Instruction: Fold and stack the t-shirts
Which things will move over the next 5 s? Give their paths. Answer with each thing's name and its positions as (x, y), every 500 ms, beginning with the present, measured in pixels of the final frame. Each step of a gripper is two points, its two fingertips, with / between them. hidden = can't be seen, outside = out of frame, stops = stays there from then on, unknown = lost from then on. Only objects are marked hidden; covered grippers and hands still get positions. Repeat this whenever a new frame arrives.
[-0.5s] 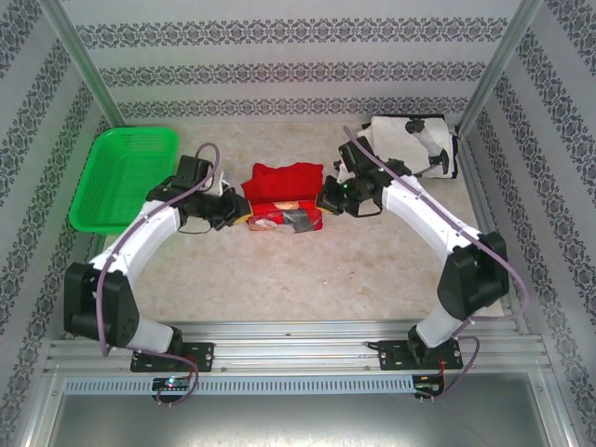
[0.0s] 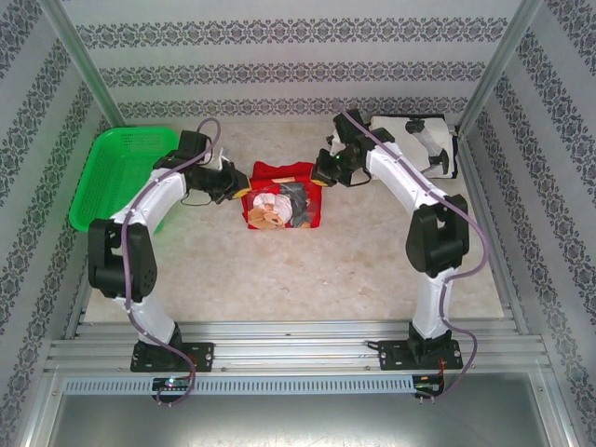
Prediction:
red t-shirt with teddy bear print: (283, 197) (285, 193) (287, 190) (289, 186) (289, 186) (289, 185) (293, 180) (297, 174) stops
robot's left gripper: (252, 188)/(254, 187) (256, 175)/(257, 174) (259, 166)/(260, 164) (251, 156)/(259, 142) (261, 148)/(264, 143) (281, 173)/(283, 169) (283, 156)/(287, 147) (267, 137)/(274, 125) (278, 163)/(289, 155) (275, 174)/(286, 167) (269, 166)/(282, 157)
robot's right gripper: (331, 171)/(332, 171) (332, 166)/(332, 167) (333, 163)/(334, 163) (343, 145)/(354, 153) (328, 144)/(330, 146) (322, 163)/(323, 164) (329, 147)/(332, 156) (344, 135)/(360, 149) (333, 170)/(353, 179) (332, 169)/(351, 176) (339, 171)/(341, 172)

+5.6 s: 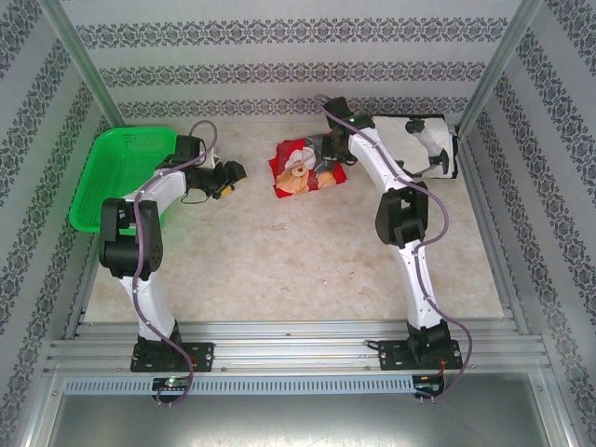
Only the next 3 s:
red t-shirt with teddy bear print: (306, 167) (333, 155) (359, 150) (385, 145) (407, 141) (410, 146) (410, 146)
robot's left gripper: (238, 186)/(249, 175) (239, 186)/(249, 176) (235, 189)/(245, 180) (234, 192)/(245, 183) (223, 146)/(236, 139) (186, 112)/(212, 105) (172, 224)/(202, 219)
robot's right gripper: (355, 147)/(356, 147) (374, 123)/(375, 123) (410, 112)/(411, 112) (443, 126)/(443, 126) (470, 130)/(471, 130) (460, 142)/(492, 157) (410, 216)/(444, 227)

